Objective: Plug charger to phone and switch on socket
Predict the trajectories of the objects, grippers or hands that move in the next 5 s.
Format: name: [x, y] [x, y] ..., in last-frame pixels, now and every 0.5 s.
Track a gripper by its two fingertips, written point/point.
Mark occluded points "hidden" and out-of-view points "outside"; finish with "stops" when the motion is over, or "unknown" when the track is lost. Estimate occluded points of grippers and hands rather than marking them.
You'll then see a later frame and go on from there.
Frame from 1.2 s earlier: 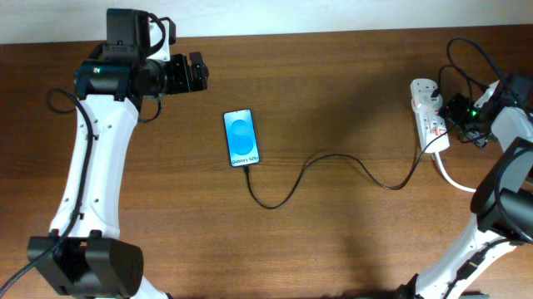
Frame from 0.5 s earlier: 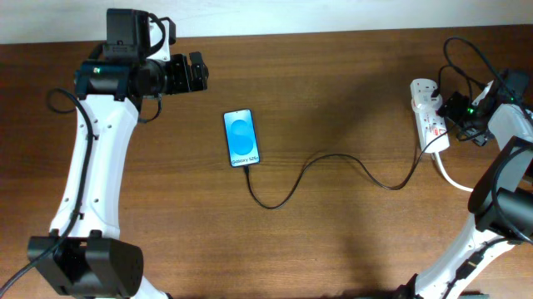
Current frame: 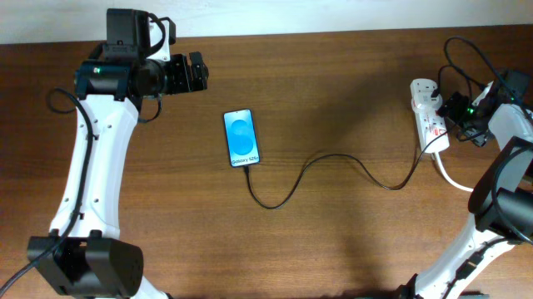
robot's left gripper: [166, 79]/[206, 72] [166, 79]/[206, 72] [166, 79]/[206, 72] [166, 79]/[206, 72] [165, 78]/[206, 72] [165, 78]/[206, 72] [165, 78]/[206, 72] [167, 81]/[208, 75] [136, 152]/[185, 161] [147, 184]/[192, 193] [147, 185]/[192, 193]
robot's right gripper: [440, 109]/[466, 129] [438, 113]/[463, 134] [527, 73]/outside [433, 119]/[482, 120] [391, 151]/[442, 142] [373, 179]/[415, 174] stops

